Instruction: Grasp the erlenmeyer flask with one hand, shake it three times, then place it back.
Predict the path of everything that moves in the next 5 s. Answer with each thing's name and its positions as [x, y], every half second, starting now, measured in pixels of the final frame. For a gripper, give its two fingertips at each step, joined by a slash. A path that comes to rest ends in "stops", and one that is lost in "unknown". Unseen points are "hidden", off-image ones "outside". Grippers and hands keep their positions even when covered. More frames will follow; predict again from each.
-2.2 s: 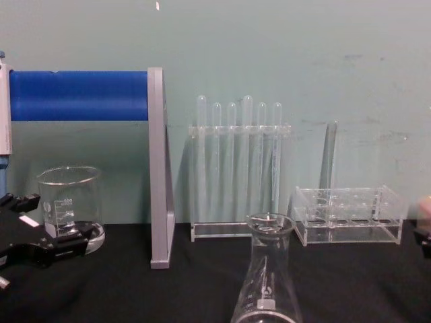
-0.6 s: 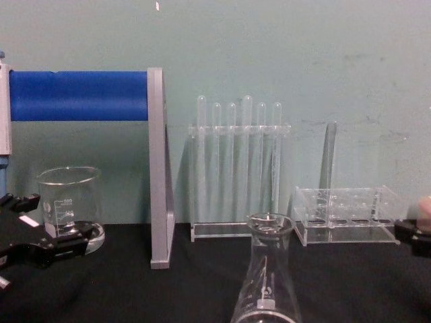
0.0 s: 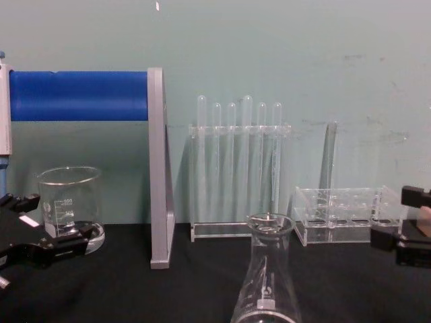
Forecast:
robot's right gripper: [373, 232]/[404, 193] [349, 240]/[373, 201] [314, 247]/[336, 209] [278, 251]/[299, 215] [263, 252]/[285, 217] [256, 253]/[277, 219] [253, 255]/[274, 221] [250, 258]/[272, 224] [250, 260]/[272, 226] [250, 259]/[271, 225] [253, 251]/[266, 231]

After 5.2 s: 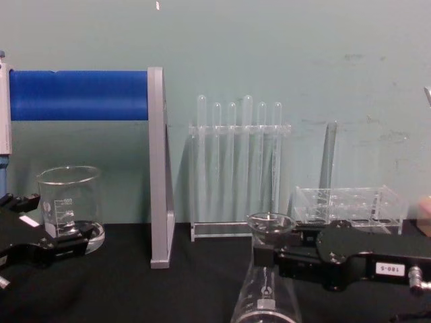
glass erlenmeyer flask: [267, 289] [268, 289] [271, 264] [310, 213] [368, 195] [373, 198] [338, 203] [306, 209] [347, 206] [418, 213] [365, 214]
robot's right gripper: [255, 248]/[265, 233] [255, 248]/[265, 233] [256, 219]/[269, 208] [301, 151]/[321, 144] [370, 140]/[394, 136] [374, 144]/[399, 141] [305, 151]/[328, 146] [265, 157]/[288, 151] [341, 153]/[366, 148] outside [356, 162]/[382, 157]

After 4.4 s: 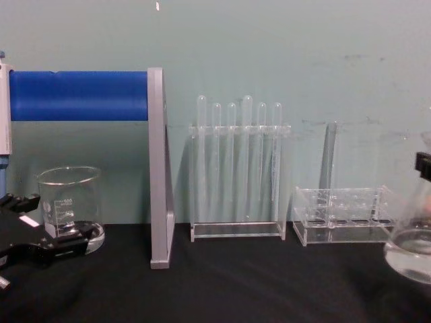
glass erlenmeyer flask: [428, 213] [376, 214] [301, 219] [345, 213] [416, 217] [421, 218] [326, 225] [304, 226] [382, 219] [421, 221] [384, 226]
robot's right gripper: [427, 160]/outside [380, 162]/[407, 158] [279, 166]/[303, 159] [328, 161]/[352, 155] [428, 164]/outside [429, 166]/outside [313, 172]/[337, 166] [276, 175]/[300, 168] [375, 165]/[401, 161] outside [392, 173]/[417, 169]

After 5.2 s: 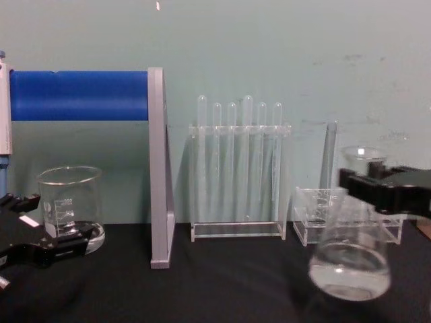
glass erlenmeyer flask: [354, 228] [302, 229] [303, 232] [299, 239] [300, 250] [293, 264] [288, 276] [285, 281] [282, 283] [279, 286] [279, 287]
robot's right gripper: [345, 175]/[369, 170] [291, 176]/[314, 169] [294, 176]/[316, 169] [289, 185]/[310, 177] [289, 198]/[307, 187] [283, 214]/[298, 203] [278, 227]/[293, 214] [275, 234]/[289, 221] [270, 237]/[284, 224] [267, 241]/[281, 228] [266, 245]/[280, 231]

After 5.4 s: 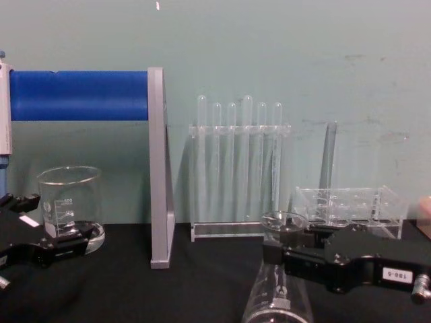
robot's right gripper: [266, 246]/[280, 233] [267, 246]/[281, 233] [267, 246]/[281, 233] [260, 253]/[286, 228] [259, 256]/[290, 226] [258, 256]/[290, 225] [268, 271]/[298, 236] [316, 271]/[348, 239] [356, 230]/[400, 210] [363, 221]/[412, 206] [362, 231]/[412, 218]

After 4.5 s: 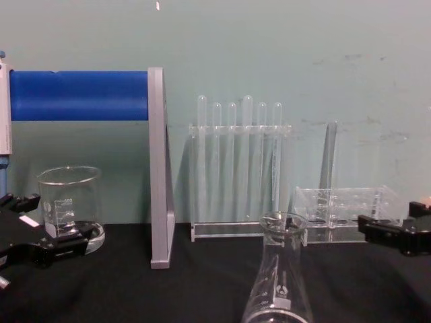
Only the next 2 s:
robot's right gripper: [363, 221]/[412, 206] [362, 231]/[412, 218] [360, 235]/[408, 222] stops

